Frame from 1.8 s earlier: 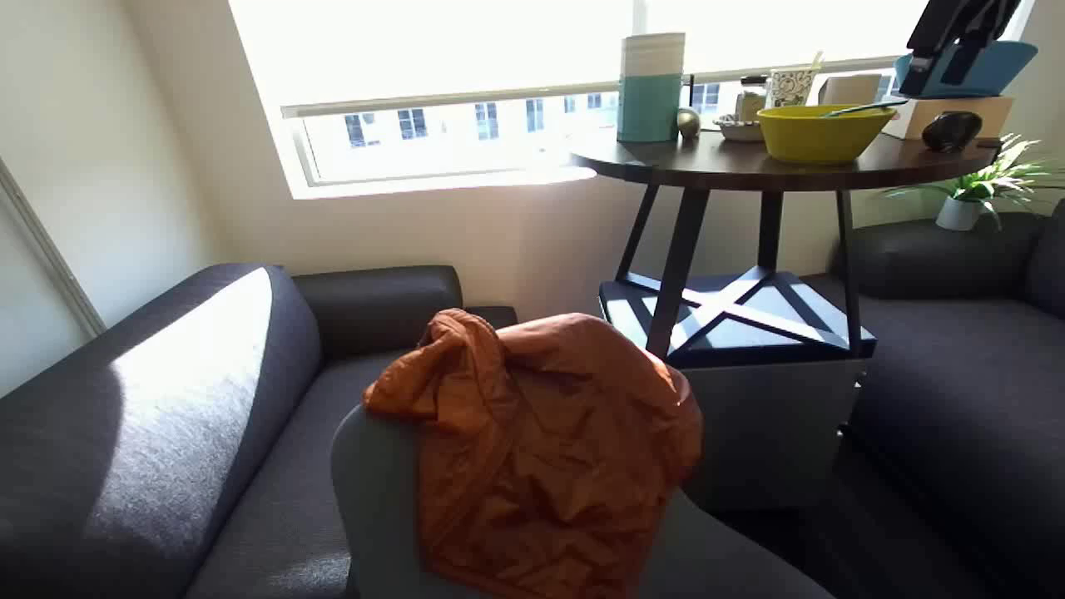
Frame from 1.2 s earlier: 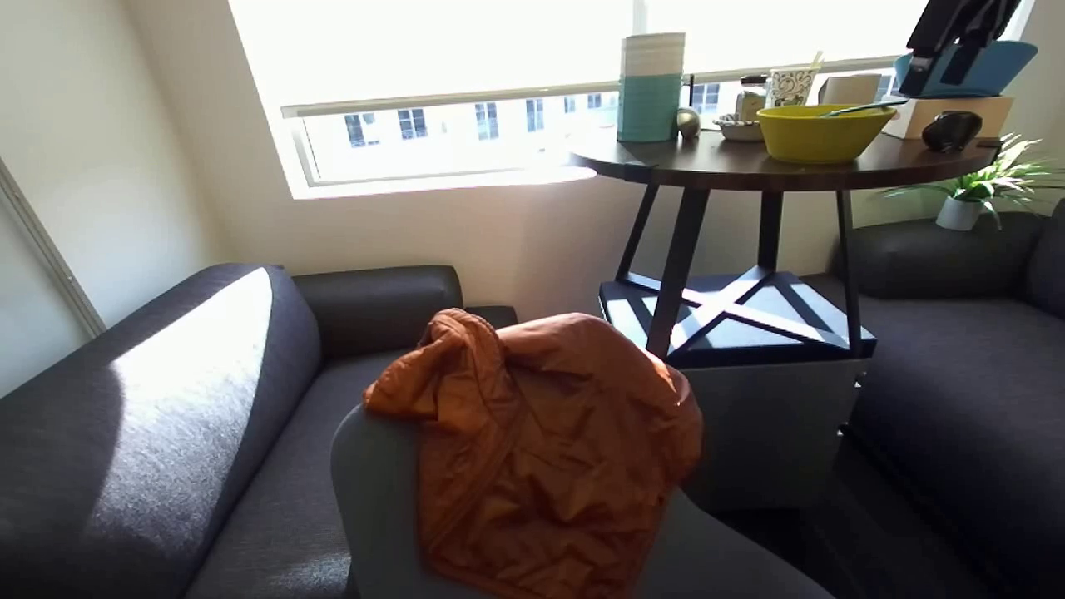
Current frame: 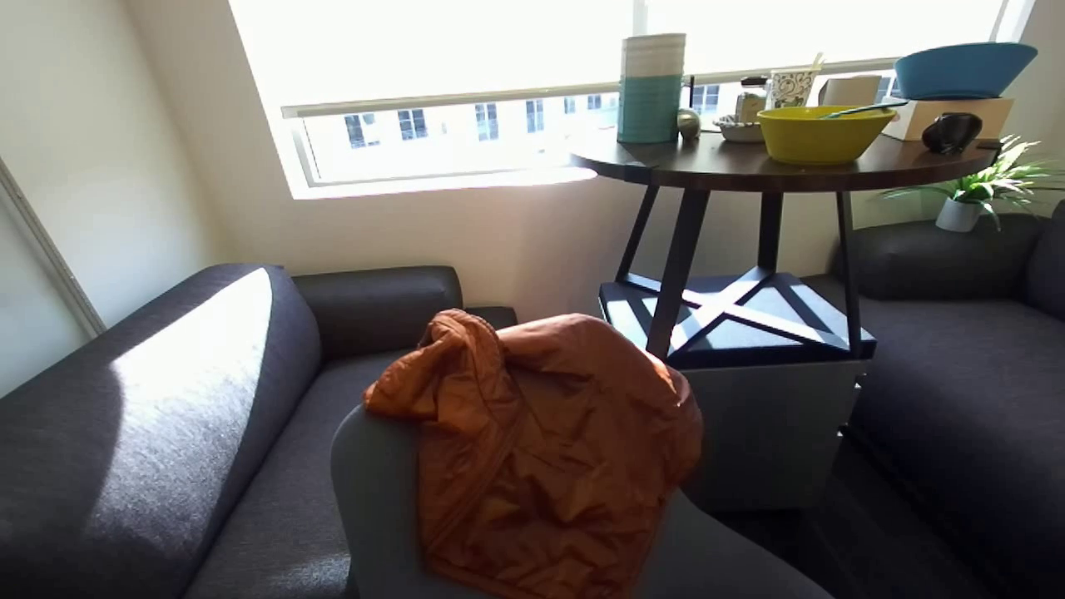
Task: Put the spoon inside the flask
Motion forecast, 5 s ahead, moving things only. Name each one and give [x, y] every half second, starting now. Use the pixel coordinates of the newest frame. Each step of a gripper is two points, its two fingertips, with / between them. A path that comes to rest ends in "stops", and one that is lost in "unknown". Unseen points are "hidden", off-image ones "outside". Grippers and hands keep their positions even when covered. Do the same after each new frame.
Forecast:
gripper: outside outside [740, 18]/[696, 33] [713, 54]/[674, 66] [717, 76]/[679, 90] [723, 91]/[685, 105] [710, 99]/[672, 113] [703, 110]/[663, 123] [706, 113]/[664, 126] [723, 112]/[680, 126] [722, 117]/[694, 126]

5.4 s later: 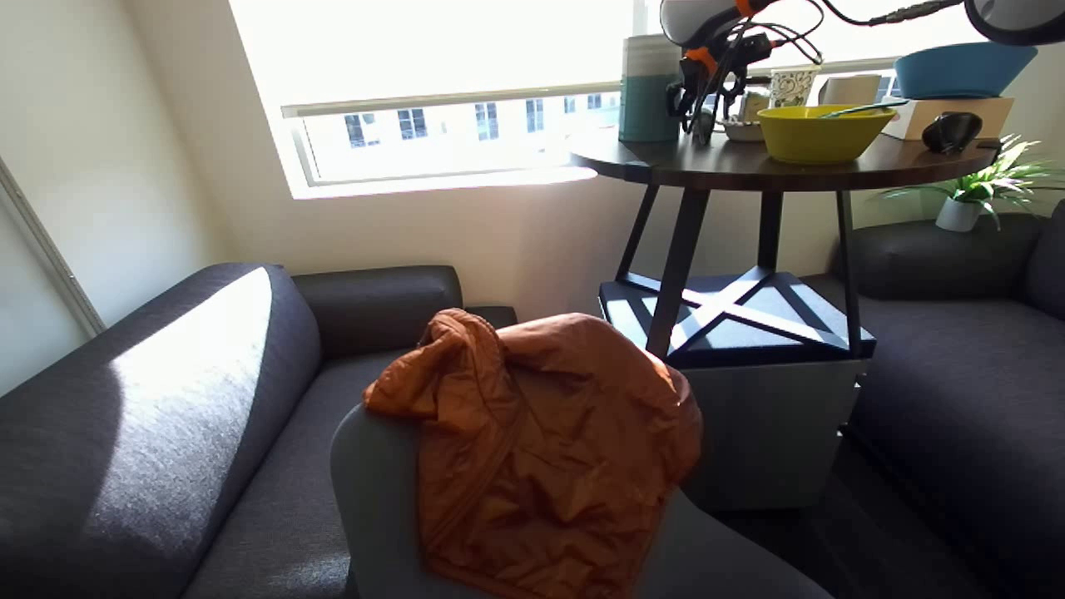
metal spoon: [687, 125] [685, 123] [683, 121] [683, 118] [684, 111] [691, 88] [701, 60] hidden hidden hidden hidden
gripper: [724, 116]/[687, 128] [719, 112]/[685, 122] [715, 115]/[705, 119] [719, 113]/[717, 114] [722, 108]/[721, 108] [731, 89]/[730, 89] [745, 57]/[743, 57] outside outside outside outside

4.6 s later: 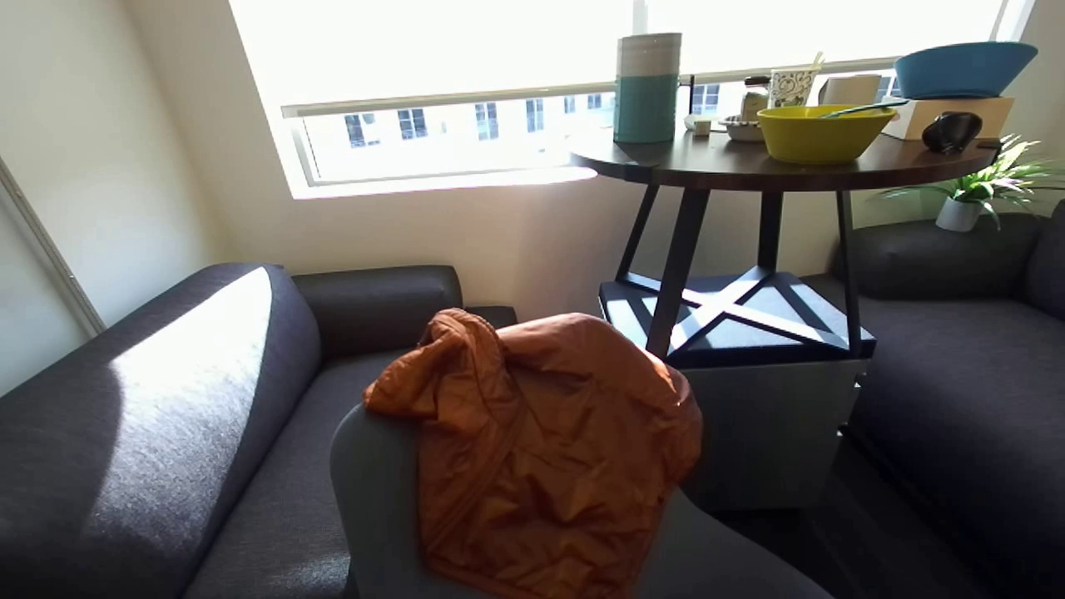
metal spoon: hidden hidden [672, 5] [672, 5] [672, 5] [665, 4] [662, 5] [662, 8] [658, 13] [652, 25] [649, 48]

